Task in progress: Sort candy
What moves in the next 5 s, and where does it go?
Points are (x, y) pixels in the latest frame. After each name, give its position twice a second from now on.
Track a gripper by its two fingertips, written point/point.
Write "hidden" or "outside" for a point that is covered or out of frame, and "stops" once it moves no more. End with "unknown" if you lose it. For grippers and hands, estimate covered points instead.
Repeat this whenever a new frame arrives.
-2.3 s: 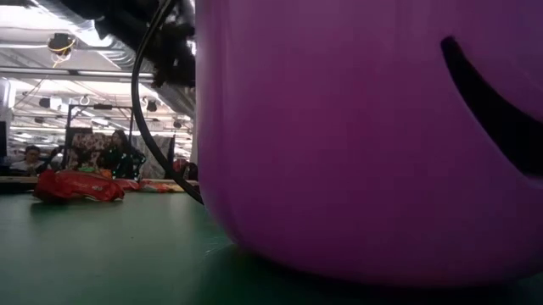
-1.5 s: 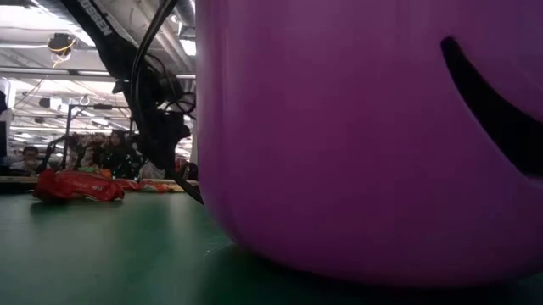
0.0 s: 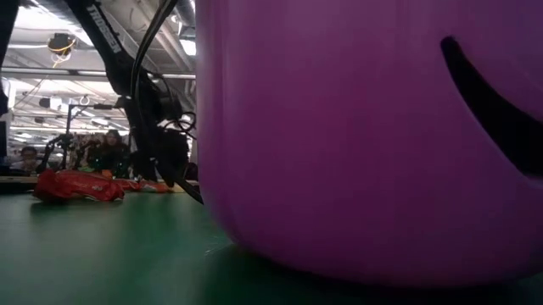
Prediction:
robot's left gripper: (159, 188)/(173, 187) (166, 185)/(174, 185) (172, 185)/(172, 185) (186, 127)/(186, 127) (191, 26)/(191, 26) outside outside outside outside outside outside
robot's right gripper: (372, 13)/(376, 33) (372, 12)/(375, 32) (371, 12)/(375, 32) (370, 13)/(375, 33) (366, 18)/(374, 36) (358, 29)/(369, 43) (359, 30)/(369, 43) (359, 30)/(369, 43) (359, 30)/(369, 43) (359, 30)/(369, 43) (362, 34)/(372, 47)

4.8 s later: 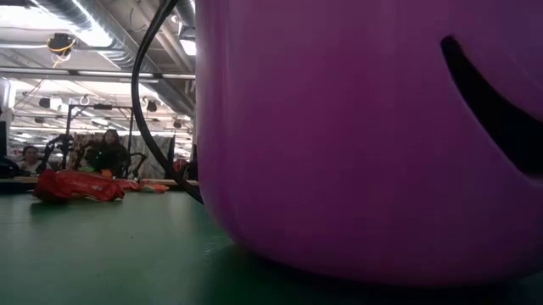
robot's left gripper: outside outside outside outside outside (215, 72)/(201, 68) (224, 156)/(202, 161) (238, 187)/(217, 202) (236, 203)/(231, 206) (217, 133)/(217, 133) (222, 49)/(222, 49)
robot's right gripper: (359, 30)/(369, 43) (365, 37)/(374, 50) (366, 39)/(375, 51) (366, 39)/(375, 50) (366, 38)/(375, 50) (365, 38)/(376, 51) (365, 38)/(376, 52) (365, 38)/(376, 52) (365, 38)/(376, 52) (365, 37)/(376, 52) (356, 24)/(367, 42)

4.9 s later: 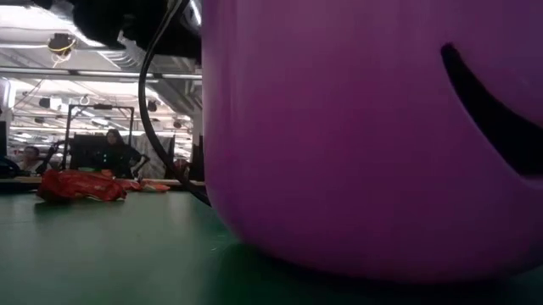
robot's left gripper: (220, 54)/(220, 54) (234, 32)/(234, 32) (243, 27)/(243, 27) (249, 20)/(249, 20) (249, 33)/(249, 33) (248, 45)/(248, 45) (249, 34)/(249, 34) (248, 35)/(248, 34) (244, 21)/(244, 18) (247, 9)/outside outside
robot's right gripper: (360, 30)/(371, 46) (341, 19)/(352, 39) (316, 11)/(325, 33) outside/(309, 10) outside/(275, 22) outside/(266, 22) (265, 14)/(265, 17) (266, 18)/(266, 18) (312, 38)/(312, 38) (419, 88)/(419, 88) (425, 98)/(433, 98)

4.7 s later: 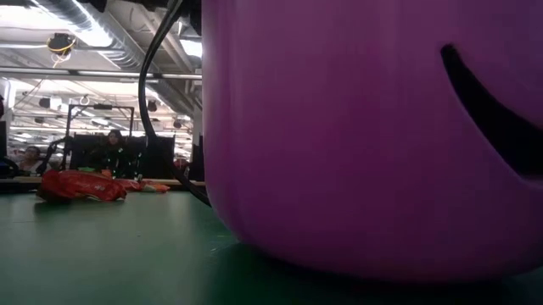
robot's left gripper: (248, 6)/outside (245, 3)/outside (241, 24)/(234, 9) (245, 24)/(241, 13) (245, 25)/(242, 14) (245, 26)/(244, 14) (246, 32)/(244, 19) (219, 82)/(223, 76) (160, 132)/(171, 133) (127, 164)/(138, 169) (119, 183)/(129, 189)
robot's right gripper: (428, 97)/(428, 97) (420, 98)/(433, 99) (377, 42)/(387, 53) (342, 30)/(350, 42) (331, 16)/(338, 30) (339, 2)/(348, 17) outside/(345, 11) outside outside outside outside

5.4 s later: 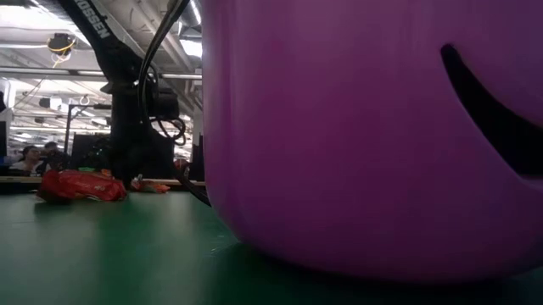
small red candy packet: (128, 184) (134, 156) hidden hidden hidden hidden hidden hidden hidden hidden hidden
robot's left gripper: (123, 185)/(126, 187) (131, 157)/(131, 157) (220, 61)/(220, 60) (260, 93)/(262, 90) (253, 67)/(258, 58) (251, 33)/(255, 24) (236, 58)/(242, 52) (207, 100)/(214, 98) (192, 121)/(200, 118) (166, 149)/(175, 149) (146, 179)/(161, 181)

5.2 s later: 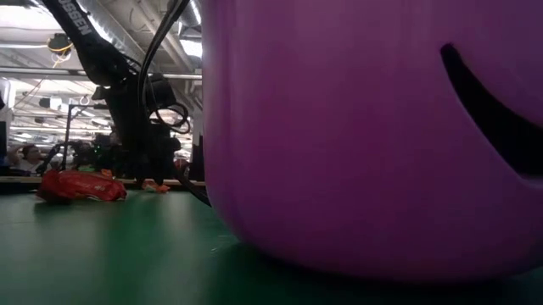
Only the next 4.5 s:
orange candy packet: (155, 186) (157, 186) (161, 179) (172, 149) hidden hidden hidden hidden hidden hidden
robot's left gripper: (146, 181)/(162, 183) (153, 184)/(165, 184) (160, 184)/(160, 184) (182, 127)/(182, 127) (212, 1)/(212, 1) outside outside outside outside outside
robot's right gripper: outside outside outside outside outside outside outside outside outside (338, 5)/(339, 8)

